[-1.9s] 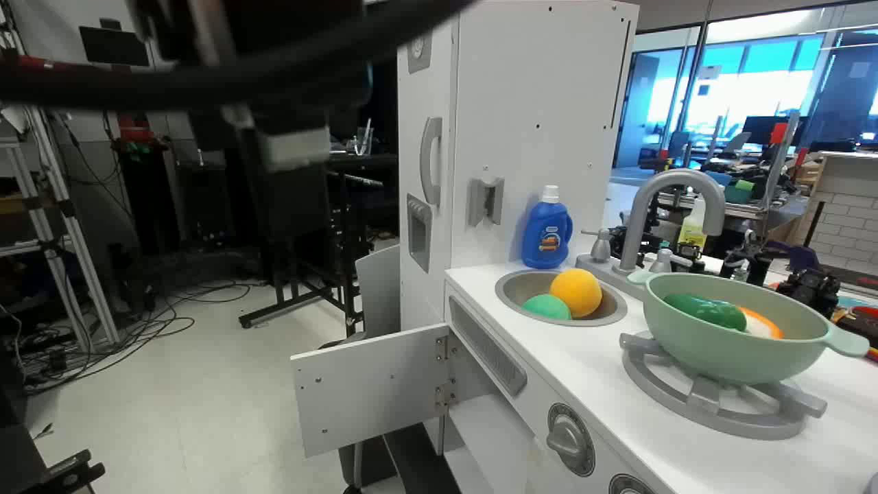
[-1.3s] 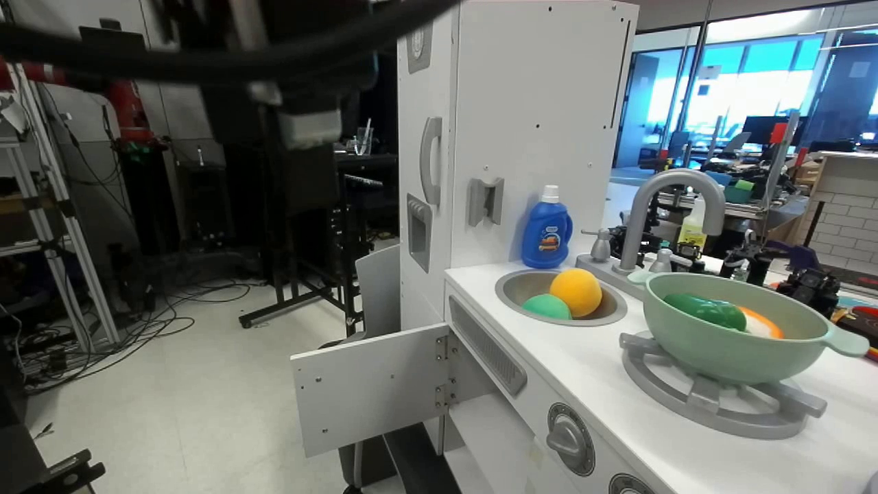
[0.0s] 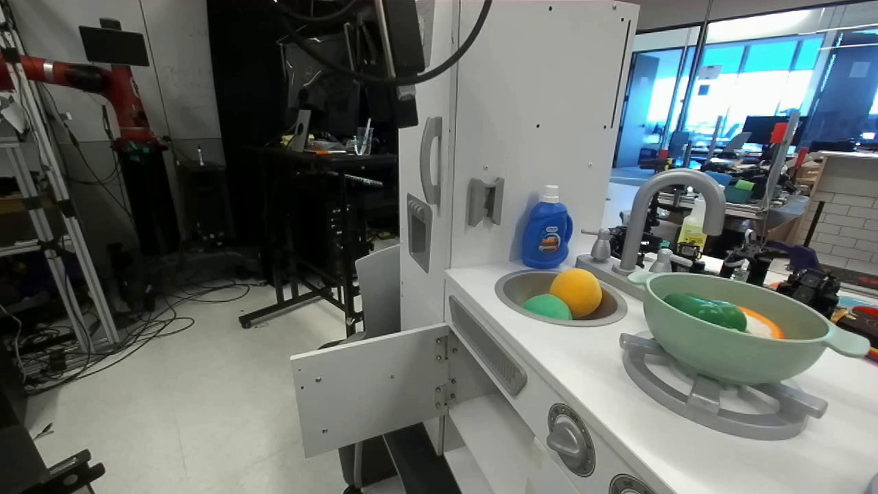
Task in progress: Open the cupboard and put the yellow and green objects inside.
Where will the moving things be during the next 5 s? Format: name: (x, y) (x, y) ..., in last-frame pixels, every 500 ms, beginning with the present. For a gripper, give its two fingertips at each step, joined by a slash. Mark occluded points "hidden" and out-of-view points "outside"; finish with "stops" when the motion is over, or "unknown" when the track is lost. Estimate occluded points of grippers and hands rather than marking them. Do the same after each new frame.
white cupboard door with grey handle: (424, 154) (424, 154) (424, 154) (424, 154) (424, 154) (424, 154) (423, 154) (421, 154) (407, 153) (383, 152) (355, 148)
gripper: (408, 127)/(383, 123) (427, 145)/(397, 145) (422, 127)/(392, 132) (437, 120)/(407, 129) (438, 137)/(409, 144) (444, 142)/(416, 148) (443, 151)/(430, 153) (431, 154)/(427, 154) (407, 155)/(405, 155) (367, 154)/(368, 154) (298, 159)/(297, 163)

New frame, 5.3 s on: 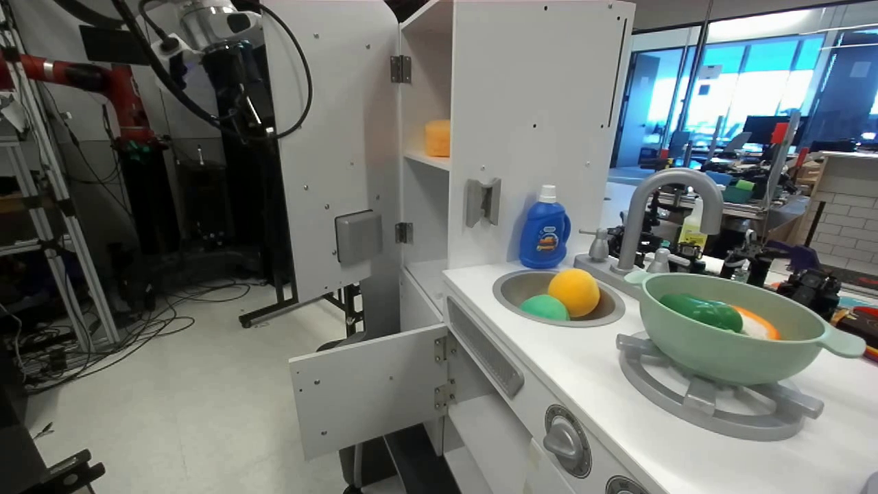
gripper: (280, 154)/(269, 163) (273, 115)/(245, 130) (251, 42)/(204, 59) outside outside outside/(330, 5) outside/(315, 3) (364, 63)/(264, 72) (363, 62)/(256, 92) (406, 19)/(267, 85) (708, 17)/(423, 132)

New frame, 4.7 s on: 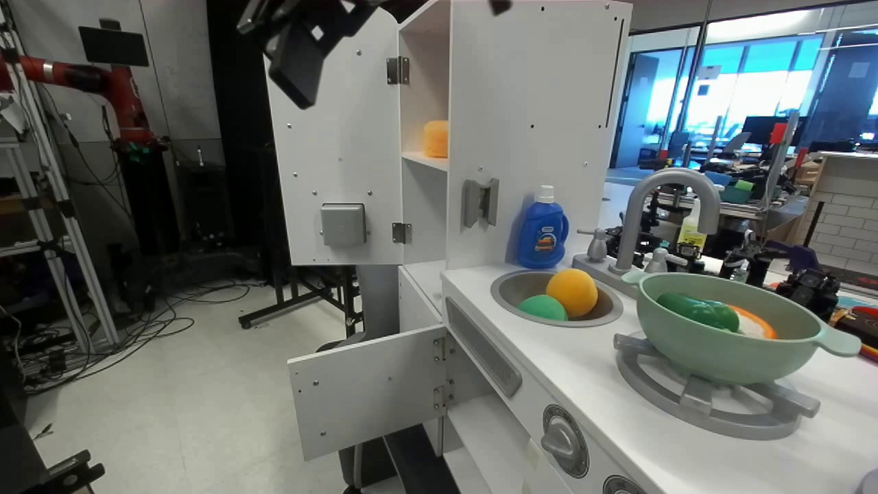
yellow foam ball: (572, 294) (572, 294) (572, 294) (572, 294) (572, 294) (572, 294) (572, 294) (572, 293) (577, 284) (582, 276) (576, 248)
gripper: outside/(310, 83) (641, 149)/(450, 189) (574, 218)/(492, 213) (600, 241)/(538, 229) (600, 267)/(545, 253) (599, 291)/(546, 274) (602, 290)/(550, 274) (598, 299)/(546, 283) (589, 299)/(557, 289) (578, 296)/(567, 292) (587, 249)/(576, 247)

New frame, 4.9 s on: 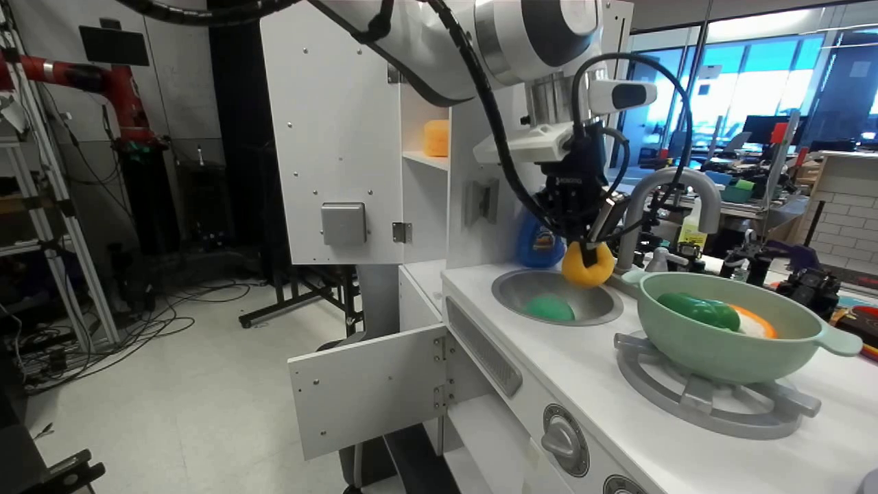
yellow foam ball: (587, 262) (543, 216) (482, 195) (404, 202) (342, 213) (384, 249) (416, 257) (440, 258) hidden hidden hidden
gripper: (588, 266)/(577, 263) (546, 216)/(534, 216) (492, 189)/(476, 189) (371, 171)/(355, 173) (344, 216)/(333, 219) (384, 255)/(376, 259) (419, 254)/(413, 259) (443, 257)/(437, 262) (473, 262)/(462, 273) (471, 247)/(448, 270) (449, 230)/(424, 254)

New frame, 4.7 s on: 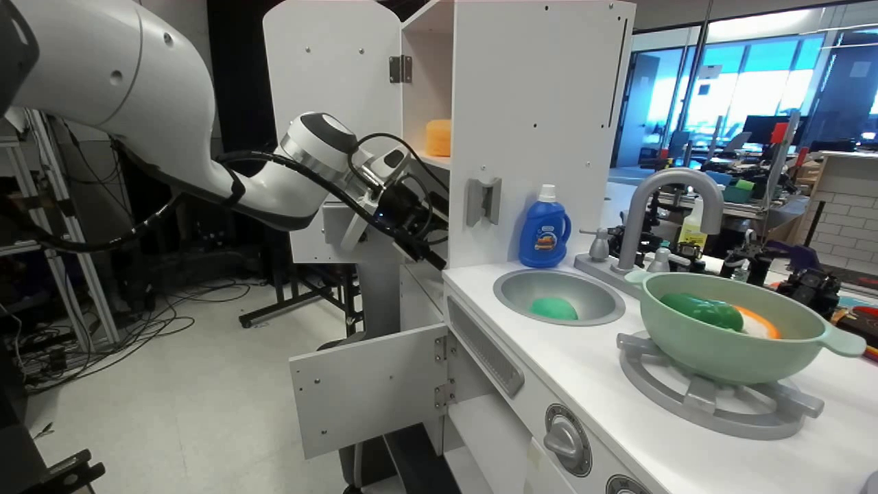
gripper: (467, 240)/(443, 264) (428, 210)/(399, 234) (416, 152)/(376, 181) (434, 111)/(379, 137) (442, 92)/(373, 112) (477, 85)/(389, 115) (653, 170)/(522, 201) (633, 212)/(530, 228) (610, 217)/(532, 230) (602, 269)/(534, 276) (581, 291)/(518, 296)

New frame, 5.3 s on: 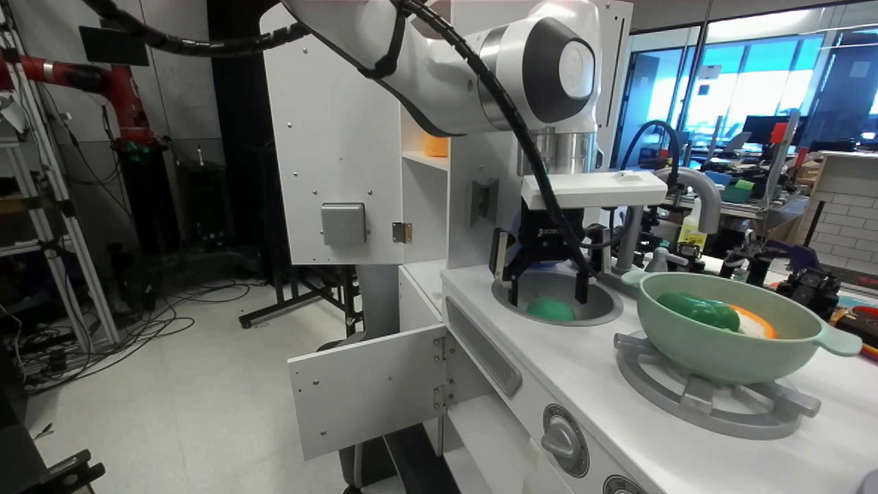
green foam ball: (550, 317) (550, 317) (562, 315) (566, 291) (555, 230) (537, 170) (517, 141) (473, 109) (342, 128) (247, 200) (303, 249)
gripper: (578, 303)/(516, 307) (588, 323)/(525, 328) (583, 328)/(545, 331) (575, 319)/(556, 321) (570, 234)/(551, 237) (559, 179)/(539, 183) (538, 152)/(518, 155) (505, 113)/(485, 119) (374, 127)/(350, 133) (264, 207)/(239, 216) (316, 255)/(299, 265)

